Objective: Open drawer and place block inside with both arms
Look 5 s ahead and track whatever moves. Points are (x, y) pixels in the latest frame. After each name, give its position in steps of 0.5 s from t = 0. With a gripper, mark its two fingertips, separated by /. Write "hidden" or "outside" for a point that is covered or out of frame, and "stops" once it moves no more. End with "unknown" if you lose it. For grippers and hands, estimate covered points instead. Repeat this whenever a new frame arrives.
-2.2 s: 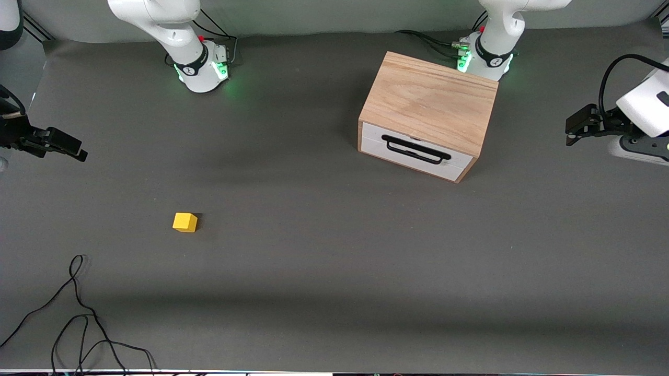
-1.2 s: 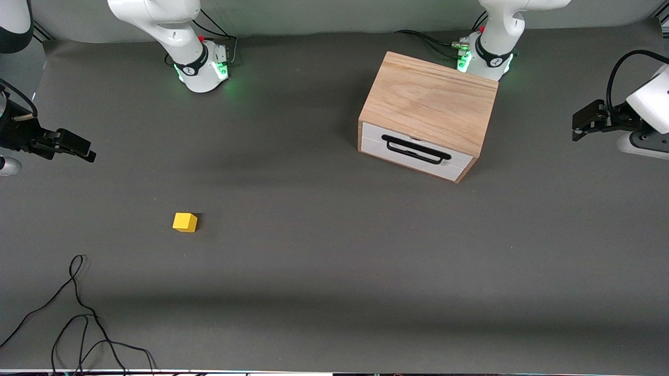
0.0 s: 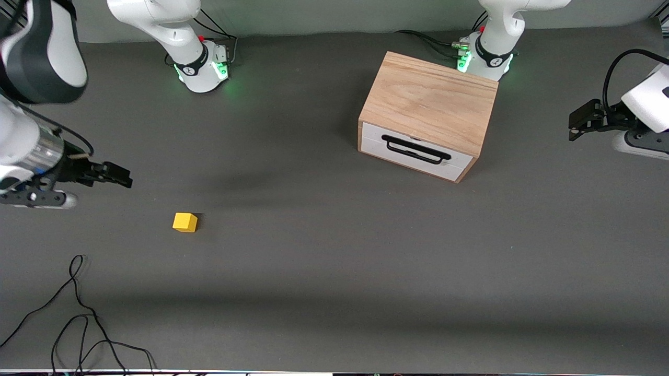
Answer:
yellow block: (185, 222) (185, 222) (185, 222) (185, 222) (185, 222) (185, 222) (185, 222) (180, 222) (151, 202) (110, 169) (93, 157)
robot's left gripper: (573, 137)/(624, 145) (574, 138)/(625, 147) (574, 139)/(625, 147) (537, 144)/(583, 140) (463, 180)/(493, 158) (418, 183)/(442, 158) (411, 179)/(432, 155) (413, 181)/(432, 157) (412, 181)/(428, 157) (411, 181)/(426, 157) (407, 191)/(422, 166)
robot's right gripper: (94, 183)/(129, 184) (123, 206)/(155, 208) (149, 216)/(177, 219) (165, 227)/(191, 230) (172, 224)/(197, 227) (173, 226)/(198, 228) (177, 227)/(197, 229) (178, 230)/(193, 232) (149, 213)/(166, 214) (99, 175)/(120, 177) (84, 164)/(105, 166)

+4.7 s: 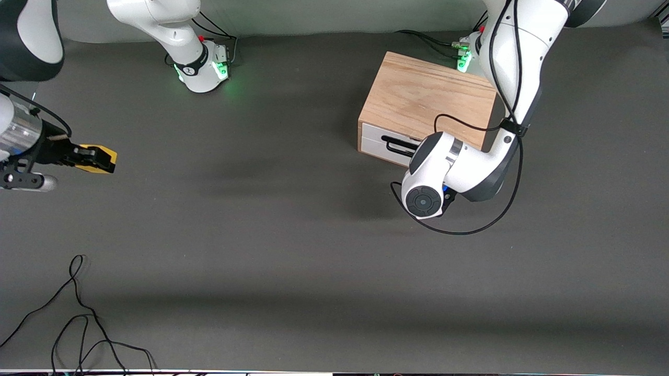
yellow block: (97, 159) (91, 156) (88, 156) (87, 156) (86, 156) (88, 156) (153, 146) (220, 136) (303, 137) (370, 139) (384, 146)
white-front drawer with black handle: (417, 149) (414, 155) (412, 158) (409, 164) stops
robot's left gripper: (411, 182)/(426, 157) (406, 196)/(421, 170) (405, 205)/(420, 179) (402, 219)/(418, 192) (402, 224)/(417, 197) (431, 210)/(450, 178) (522, 178)/(558, 153) (561, 160)/(611, 158) (523, 141)/(573, 142) (542, 140)/(591, 141) (568, 142)/(616, 146)
robot's right gripper: (91, 168)/(112, 169) (84, 164)/(105, 166) (81, 164)/(102, 166) (81, 165)/(102, 167) (80, 165)/(102, 167) (80, 165)/(101, 167) (123, 161)/(144, 164) (214, 141)/(235, 146) (295, 139)/(314, 147) (352, 146)/(370, 154) (367, 152)/(383, 159)

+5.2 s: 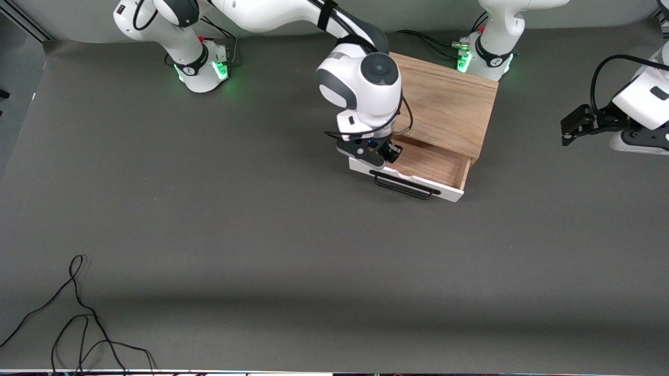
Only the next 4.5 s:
robot's right gripper: (367, 155)/(382, 163) (366, 157)/(382, 164) (366, 157)/(382, 164) (364, 154)/(386, 164) (358, 144)/(387, 156) (312, 133)/(345, 149) (184, 144)/(221, 154) (77, 155)/(115, 158) (37, 158)/(76, 158) (37, 156)/(76, 156)

